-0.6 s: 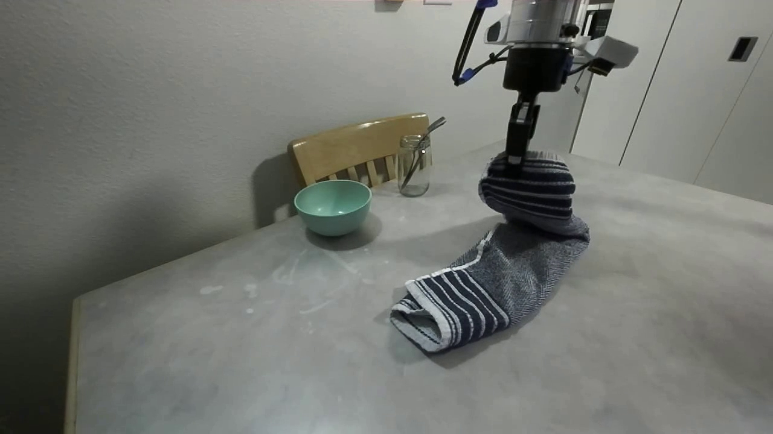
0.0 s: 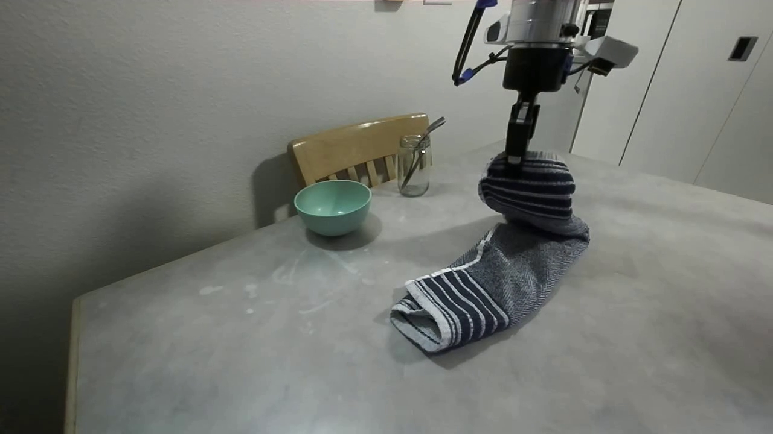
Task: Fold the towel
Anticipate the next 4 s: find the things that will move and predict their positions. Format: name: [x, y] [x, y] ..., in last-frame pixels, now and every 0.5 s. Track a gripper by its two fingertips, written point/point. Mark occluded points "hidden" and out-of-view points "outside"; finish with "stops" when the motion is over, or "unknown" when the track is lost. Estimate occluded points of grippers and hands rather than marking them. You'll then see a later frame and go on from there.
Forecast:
blue striped towel: [504, 263] [503, 263] [502, 263] [501, 263] [496, 263] [481, 273] [478, 285] stops
gripper: [511, 176]/[510, 177] [511, 176]/[510, 177] [503, 174]/[502, 176] [503, 174]/[503, 176] [487, 175]/[487, 177] [442, 188]/[441, 191] [445, 199]/[444, 214] [440, 176]/[438, 200] [450, 146]/[449, 167]

